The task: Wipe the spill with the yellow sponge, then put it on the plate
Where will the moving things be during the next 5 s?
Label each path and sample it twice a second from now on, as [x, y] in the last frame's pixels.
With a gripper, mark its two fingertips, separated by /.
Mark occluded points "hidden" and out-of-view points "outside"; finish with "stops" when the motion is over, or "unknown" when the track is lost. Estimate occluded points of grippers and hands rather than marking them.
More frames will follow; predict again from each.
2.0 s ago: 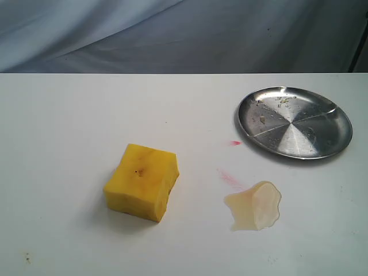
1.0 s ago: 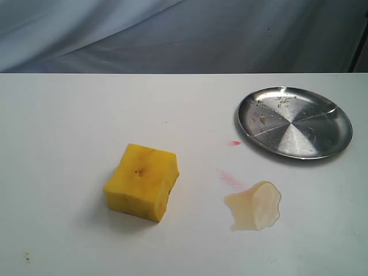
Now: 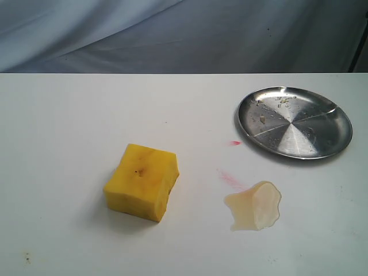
yellow sponge: [141, 182] [141, 182] [141, 182] [141, 182] [141, 182] [141, 182] [141, 182] [141, 182] [145, 183] [162, 186] [179, 189]
robot's right gripper: outside outside outside outside [307, 161]/[307, 161] [214, 176]/[214, 176] [140, 151]/[178, 147] [126, 156]/[165, 160] [136, 180]/[174, 186] [136, 176]/[157, 179] [170, 182]/[173, 182]

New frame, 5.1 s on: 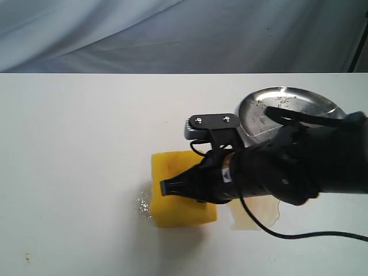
yellow sponge: [183, 189] [248, 206] [263, 198] [265, 196] [242, 206] [252, 207] [289, 200] [254, 194] [201, 206] [213, 205] [268, 197]
robot's right gripper: [184, 185]/[187, 184] [264, 206]/[267, 207] [282, 197]/[284, 197] [276, 197]/[278, 198] [252, 206]/[254, 206] [266, 208]/[268, 208] [309, 203]/[311, 203] [260, 189]/[262, 189] [192, 197]/[194, 196] [230, 226]/[233, 225] [291, 200]/[293, 200]

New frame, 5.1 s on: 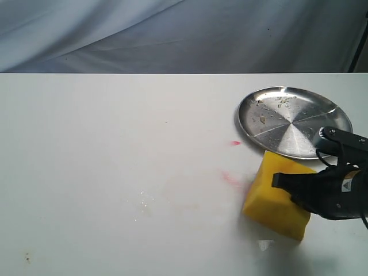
yellow sponge: [279, 195] [229, 189] [225, 205] [250, 206] [279, 196] [295, 136] [300, 115] [302, 126] stops
robot's right gripper: [295, 197]/[297, 198] [239, 189]/[241, 189] [217, 212]/[219, 212] [280, 213]/[282, 213] [305, 203]/[308, 204] [294, 126]/[296, 126] [311, 125]/[313, 126] [301, 92]/[328, 107] outside outside outside

